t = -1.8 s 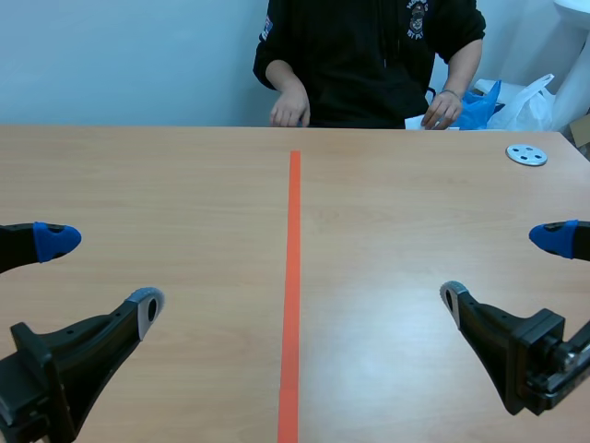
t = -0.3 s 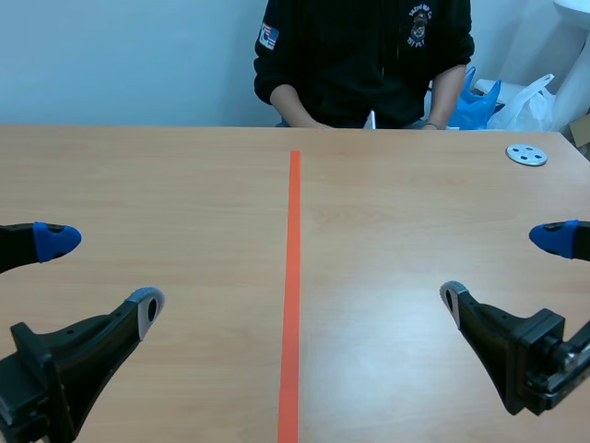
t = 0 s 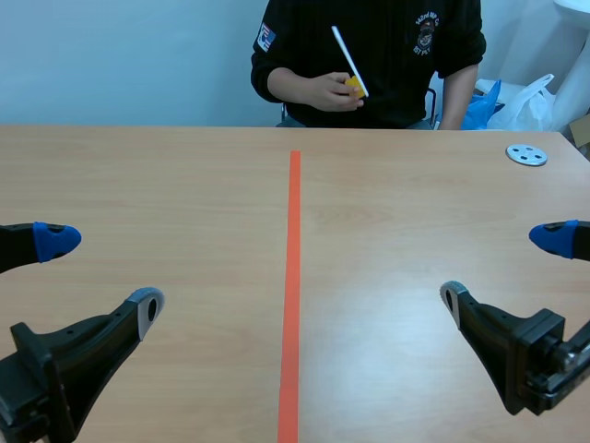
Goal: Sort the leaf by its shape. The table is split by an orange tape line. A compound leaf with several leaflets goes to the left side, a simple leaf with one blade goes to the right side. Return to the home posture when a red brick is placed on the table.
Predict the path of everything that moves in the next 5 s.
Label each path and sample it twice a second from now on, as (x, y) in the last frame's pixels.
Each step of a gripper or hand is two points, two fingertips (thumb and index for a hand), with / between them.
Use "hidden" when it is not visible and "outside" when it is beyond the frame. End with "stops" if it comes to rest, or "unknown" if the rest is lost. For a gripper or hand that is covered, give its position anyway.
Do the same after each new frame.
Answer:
white card with slender grass sprig on yellow brick: (350, 65) (282, 195) (290, 236) (290, 236) (290, 236) (290, 236) (290, 236) (290, 236) (290, 235) (289, 232) (375, 206)
hand on the left: (350, 77)/(356, 90) (317, 217)/(301, 233) (322, 266)/(267, 271) (316, 203)/(282, 211) (311, 140)/(298, 151) (313, 131)/(304, 143) (318, 137)/(308, 150) (320, 137)/(310, 150) (322, 132)/(314, 143) (325, 125)/(318, 135) (328, 130)/(320, 141)
hand on the right: outside outside outside outside (492, 117)/(504, 118) (468, 124)/(477, 127) (437, 132)/(443, 138) (439, 134)/(445, 141) (436, 126)/(443, 131) (437, 120)/(444, 125) (459, 118)/(469, 119)
robot's right gripper: (451, 294)/(532, 243) (451, 294)/(532, 243) (451, 294)/(532, 243) (456, 275)/(536, 222) (395, 286)/(453, 247) (293, 264)/(346, 228) (269, 268)/(322, 229) (276, 259)/(314, 229) (285, 247)/(302, 235) (290, 239)/(294, 237) (322, 171)/(326, 168)

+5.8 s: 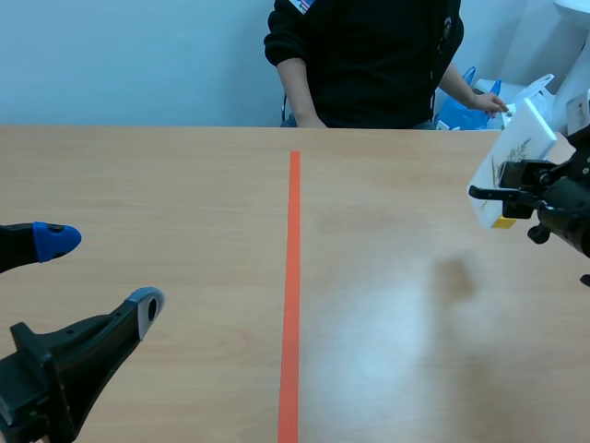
white card with slender grass sprig on yellow brick: (511, 164) (494, 189) (482, 205) (478, 206) stops
small white card with maple leaf on green brick: hidden hidden hidden hidden hidden hidden (287, 223) (288, 294) (289, 300) stops
hand on the left: (332, 138)/(323, 150) outside outside outside outside outside (312, 226)/(274, 256) (314, 292)/(265, 305) (338, 259)/(234, 265) (308, 126)/(287, 130) (307, 126)/(297, 135)
hand on the right: (495, 114)/(508, 111) (443, 124)/(451, 129) (412, 130)/(418, 139) outside outside outside outside outside outside outside (500, 117)/(506, 122)
robot's left gripper: (70, 239)/(145, 288) (70, 239)/(145, 288) (70, 239)/(145, 288) (70, 239)/(145, 287) (70, 237)/(145, 285) (70, 237)/(145, 285) (70, 237)/(145, 285) (70, 237)/(145, 285) (70, 237)/(145, 285) (71, 238)/(146, 287) (114, 247)/(176, 296)
robot's right gripper: (503, 169)/(508, 170) (485, 189)/(490, 189) (471, 205)/(490, 205) (477, 138)/(547, 137) (475, 128)/(560, 111) (419, 212)/(504, 180) (409, 229)/(492, 197) (409, 229)/(492, 197) (408, 235)/(491, 202) (408, 240)/(490, 207) (408, 245)/(489, 210)

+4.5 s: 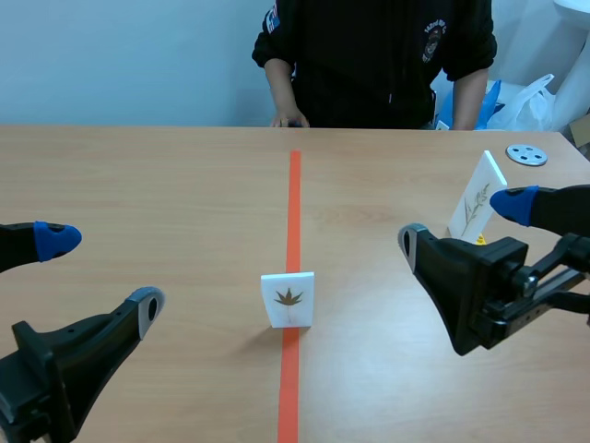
small white card with maple leaf on green brick: (289, 300) (289, 300) (289, 300) (289, 300) (289, 300) (291, 302) (295, 295) (252, 239) (165, 185) (111, 204) (91, 227)
hand on the left: (308, 126)/(287, 130) (307, 126)/(297, 135) (314, 128)/(302, 138) (316, 129)/(303, 139) (316, 129)/(303, 139) (313, 128)/(302, 138) (310, 126)/(301, 136) (309, 126)/(300, 136) (316, 129)/(308, 139) (335, 135)/(328, 146) outside
hand on the right: outside (500, 117)/(506, 122) (473, 135)/(488, 134) (485, 133)/(501, 132) (509, 134)/(528, 133) (517, 130)/(533, 128) (500, 130)/(511, 129) (482, 131)/(493, 132) (482, 132)/(493, 133) outside outside
robot's left gripper: (71, 238)/(146, 287) (114, 247)/(176, 296) (184, 269)/(229, 327) (252, 276)/(293, 330) (281, 291)/(323, 348) (282, 293)/(303, 319) (286, 299)/(287, 300) (273, 225)/(274, 225) (132, 165)/(133, 165) (102, 208)/(103, 208) (86, 224)/(87, 224)

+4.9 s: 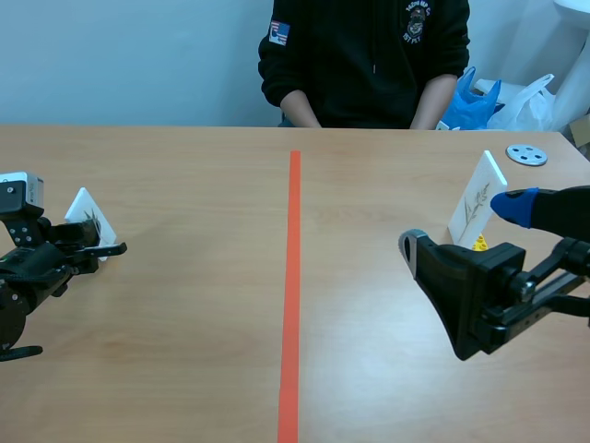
large white card with deeply lobed grey leaf on blue brick: hidden hidden hidden hidden (358, 135) (319, 103) (284, 214) (282, 258) (283, 263) stops
hand on the left: outside outside outside outside (344, 118)/(336, 132) (330, 121)/(327, 138) (320, 229)/(270, 254) (318, 284)/(251, 293) (321, 159)/(278, 165) (311, 132)/(297, 143) (309, 134)/(300, 146)
robot's left gripper: (86, 222)/(87, 222) (82, 225)/(92, 224) (68, 199)/(105, 195) (68, 91)/(110, 97) (113, 155)/(188, 186) (126, 218)/(216, 251) (103, 207)/(198, 228) (102, 204)/(198, 230) (103, 203)/(199, 233) (103, 202)/(200, 237) (102, 192)/(200, 227)
robot's right gripper: (408, 246)/(490, 210) (408, 246)/(490, 210) (408, 244)/(490, 209) (408, 243)/(490, 208) (439, 229)/(521, 198) (441, 259)/(519, 218) (441, 258)/(519, 218) (442, 253)/(521, 212) (385, 282)/(449, 235) (317, 293)/(369, 244) (247, 296)/(298, 245)

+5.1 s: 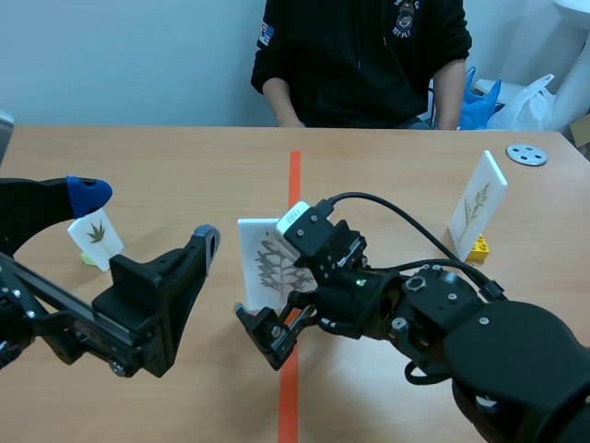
large white card with deeply lobed grey leaf on blue brick: (283, 263) (265, 271) (266, 255) (330, 186) (441, 193) (487, 236) (496, 248) (499, 249) stops
hand on the left: (309, 134)/(300, 146) (306, 128)/(296, 140) (322, 128)/(313, 140) (323, 126)/(314, 136) (326, 131)/(316, 143) outside outside outside outside outside (336, 83)/(342, 102)
hand on the right: outside (510, 114)/(519, 117) (468, 119)/(478, 117) outside outside (381, 128)/(384, 136) (376, 133)/(380, 142) outside outside outside outside
robot's right gripper: (240, 307)/(290, 254) (255, 305)/(271, 287) (252, 280)/(256, 275) (316, 208)/(321, 204) (440, 214)/(446, 213) (475, 270)/(482, 269) (481, 257)/(487, 257) (482, 262)/(495, 262) (468, 245)/(522, 243) (501, 183)/outside (457, 230)/(540, 198)

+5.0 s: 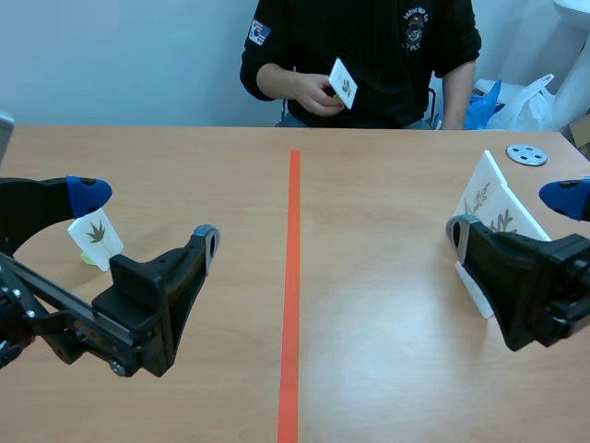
small white card with green oval leaflets: (343, 84) (291, 206) (297, 275) (299, 295) stops
hand on the left: (336, 83)/(342, 102) (310, 212)/(268, 236) (319, 271)/(270, 288) (337, 246)/(269, 259) (331, 186)/(277, 197) (304, 130)/(292, 140) stops
robot's left gripper: (102, 192)/(200, 227) (103, 193)/(200, 228) (106, 194)/(203, 230) (112, 195)/(207, 233) (118, 197)/(212, 237) (118, 197)/(212, 236) (141, 236)/(215, 279) (172, 253)/(232, 298) (174, 238)/(238, 282) (125, 217)/(203, 260) (118, 216)/(197, 254)
robot's right gripper: (457, 230)/(540, 198) (457, 234)/(540, 202) (457, 234)/(540, 202) (457, 234)/(540, 202) (457, 234)/(540, 202) (457, 234)/(540, 202) (457, 235)/(539, 203) (456, 236)/(539, 204) (431, 236)/(514, 191) (367, 262)/(433, 215) (306, 303)/(358, 251)

